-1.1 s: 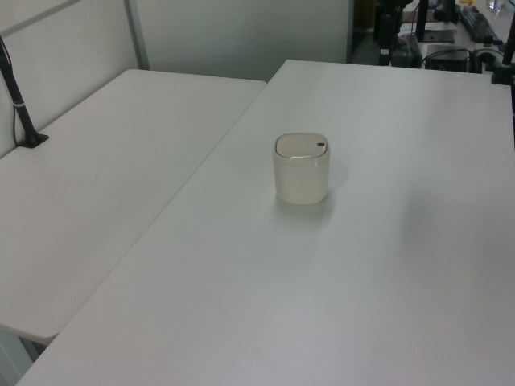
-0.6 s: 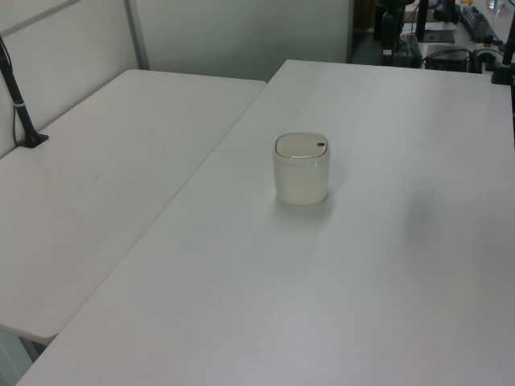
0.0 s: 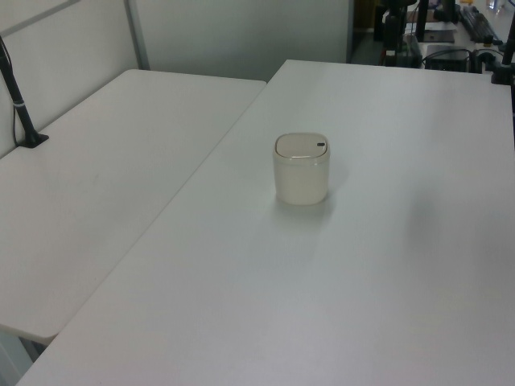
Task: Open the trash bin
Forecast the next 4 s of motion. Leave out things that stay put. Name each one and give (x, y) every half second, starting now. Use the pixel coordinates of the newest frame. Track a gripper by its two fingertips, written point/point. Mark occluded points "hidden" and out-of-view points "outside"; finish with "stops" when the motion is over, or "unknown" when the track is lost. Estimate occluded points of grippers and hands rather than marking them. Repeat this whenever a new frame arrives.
gripper: (396, 53)/(390, 66) (395, 59)/(392, 67) (393, 64)/(393, 66) (365, 83)/(365, 85) (332, 115)/(332, 117) (314, 142)/(314, 143) (311, 143)/(311, 143) (337, 108)/(337, 109) (370, 67)/(369, 69)

